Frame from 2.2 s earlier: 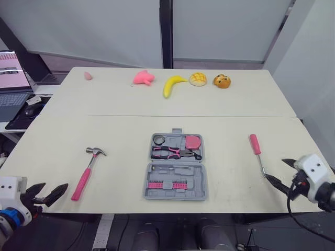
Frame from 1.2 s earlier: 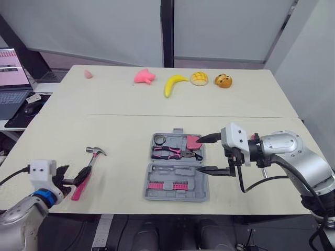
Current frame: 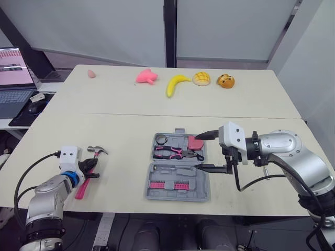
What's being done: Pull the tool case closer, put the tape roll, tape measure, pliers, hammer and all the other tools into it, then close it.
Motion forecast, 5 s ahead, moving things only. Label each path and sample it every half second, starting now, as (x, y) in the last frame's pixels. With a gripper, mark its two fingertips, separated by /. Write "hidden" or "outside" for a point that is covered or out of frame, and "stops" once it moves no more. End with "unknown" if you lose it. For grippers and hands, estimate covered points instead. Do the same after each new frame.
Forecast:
pink-handled hammer: (90, 172) (106, 164) (127, 160) (162, 166) (173, 173) (176, 176) (177, 175) (178, 176) stops
left gripper: (93, 159)/(98, 159) (114, 153)/(118, 155) (140, 151)/(142, 155) (176, 165)/(177, 169) (187, 173)/(187, 176) (188, 174)/(189, 179) (188, 173)/(189, 177) (185, 171)/(186, 175) (182, 169)/(182, 172) (168, 165)/(169, 167) (147, 158)/(148, 160)
right gripper: (194, 138)/(193, 166) (201, 141)/(198, 169) (208, 145)/(205, 171) (221, 151)/(215, 176) (226, 156)/(220, 181) (226, 156)/(220, 182) (226, 156)/(220, 182) (225, 156)/(220, 182) (225, 155)/(219, 182) (232, 152)/(225, 176) (245, 146)/(234, 168)

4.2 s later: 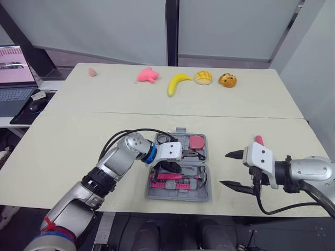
pink-handled screwdriver: (263, 153) (263, 153) (263, 153) (263, 153) (262, 152) (262, 152) (261, 152) (259, 151) (259, 151) (258, 149) (254, 145)
left gripper: (181, 168)/(181, 171) (160, 162)/(160, 164) (139, 155)/(139, 158) (118, 149)/(118, 151) (105, 154)/(113, 160) (93, 159)/(107, 168) (94, 159)/(111, 174) (147, 139)/(151, 167) (156, 136)/(159, 163) (161, 134)/(164, 161) (152, 137)/(155, 164)
right gripper: (225, 155)/(219, 181) (237, 149)/(228, 173) (250, 143)/(237, 164) (262, 137)/(246, 155) (276, 145)/(257, 160) (289, 153)/(268, 164) (297, 160)/(275, 168) (285, 162)/(264, 172) (272, 156)/(258, 159) (260, 150)/(252, 149) (255, 144)/(248, 146)

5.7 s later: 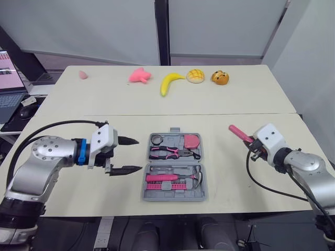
pink-handled screwdriver: (249, 140) (198, 174) (174, 191) (169, 192) (169, 193) (169, 193) (169, 193) (170, 193) (169, 193) stops
left gripper: (139, 143)/(142, 167) (129, 168)/(127, 196) (121, 180)/(117, 210) (122, 181)/(118, 211) (125, 179)/(122, 209) (126, 176)/(125, 205) (124, 172)/(125, 199) (122, 168)/(125, 192) (132, 155)/(133, 158) (146, 161)/(146, 162) (151, 162)/(151, 163)
right gripper: (249, 136)/(244, 141) (197, 172)/(196, 177) (176, 189)/(176, 194) (171, 190)/(171, 194) (170, 190)/(170, 194) (170, 186)/(170, 190) (172, 178)/(171, 181) (173, 169)/(173, 172) (213, 162)/(213, 164) (203, 161)/(203, 163) (199, 162)/(199, 164)

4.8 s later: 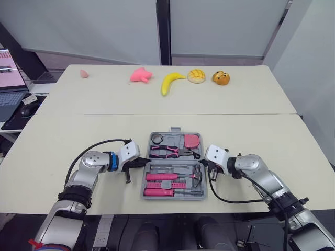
pink-handled hammer: (174, 177) (174, 182) (173, 186) stops
pink-handled screwdriver: (168, 192) (168, 199) (167, 203) stops
grey tool case: (175, 166) (175, 172) (174, 175) stops
left gripper: (151, 160)/(151, 161) (151, 165)/(151, 166) (150, 168)/(150, 169) (150, 168)/(150, 170) (140, 163)/(140, 165) (144, 173)/(144, 175) (164, 193)/(164, 195) (169, 194)/(169, 195) (168, 194)/(168, 196) stops
right gripper: (198, 161)/(198, 162) (199, 165)/(199, 167) (198, 168)/(198, 170) (198, 168)/(198, 170) (207, 164)/(207, 166) (210, 163)/(209, 164) (207, 164)/(207, 166) (205, 161)/(205, 163) (197, 154)/(197, 156) (189, 147)/(189, 149) (181, 146)/(181, 147)

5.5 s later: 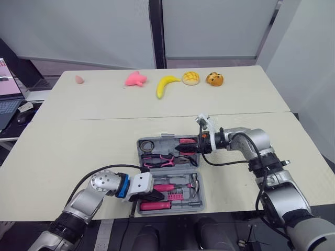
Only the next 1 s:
grey tool case: (170, 176) (171, 183) (172, 190)
left gripper: (164, 196)/(164, 198) (139, 186)/(139, 188) (113, 176)/(113, 178)
right gripper: (175, 147)/(175, 149) (190, 160)/(192, 175) (206, 173)/(209, 200)

